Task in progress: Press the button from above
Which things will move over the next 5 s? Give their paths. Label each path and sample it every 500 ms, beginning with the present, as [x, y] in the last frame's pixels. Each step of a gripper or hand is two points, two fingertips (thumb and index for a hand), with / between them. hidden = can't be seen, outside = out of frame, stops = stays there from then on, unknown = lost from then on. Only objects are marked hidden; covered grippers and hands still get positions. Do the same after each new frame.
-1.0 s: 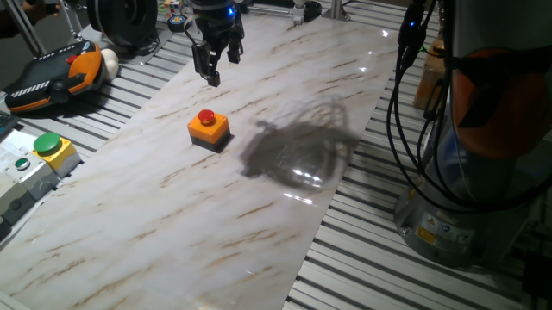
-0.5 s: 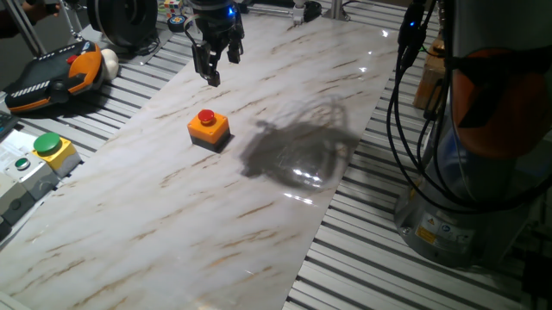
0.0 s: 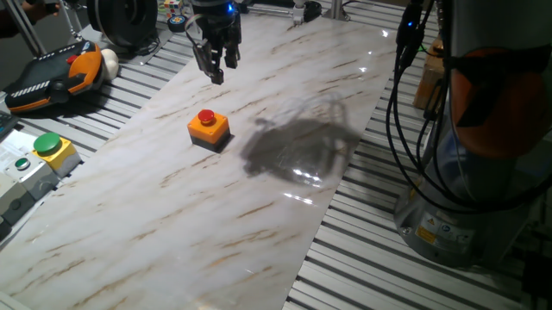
black two-finger gripper: [218, 83]/[232, 67] [223, 80]/[229, 74] [223, 79]/[227, 77] [222, 86]/[225, 84] [219, 97]/[223, 94] [217, 102]/[220, 100] [216, 108]/[220, 106] [216, 108]/[220, 106] [216, 108]/[220, 106] [214, 110]/[217, 107] [208, 111]/[211, 108]
human hand: [57, 9]/[43, 2] [57, 9]/[43, 2] [57, 9]/[43, 2] [57, 12]/[42, 4] [57, 17]/[41, 9] [56, 20]/[40, 12] [55, 22]/[40, 15] [54, 9]/[41, 3] outside outside outside

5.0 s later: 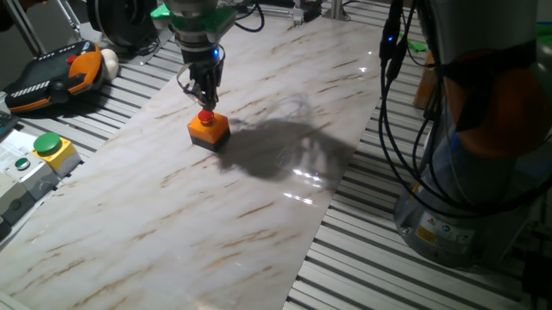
black two-finger gripper: [208, 111]/[211, 108] [205, 115]/[209, 112] [205, 116]/[209, 114] [205, 117]/[208, 115] [204, 118]/[208, 116] [204, 118]/[208, 115] [205, 115]/[208, 112] [207, 107]/[210, 105] [210, 102]/[214, 100] [213, 97]/[216, 95] [213, 97]/[216, 95]

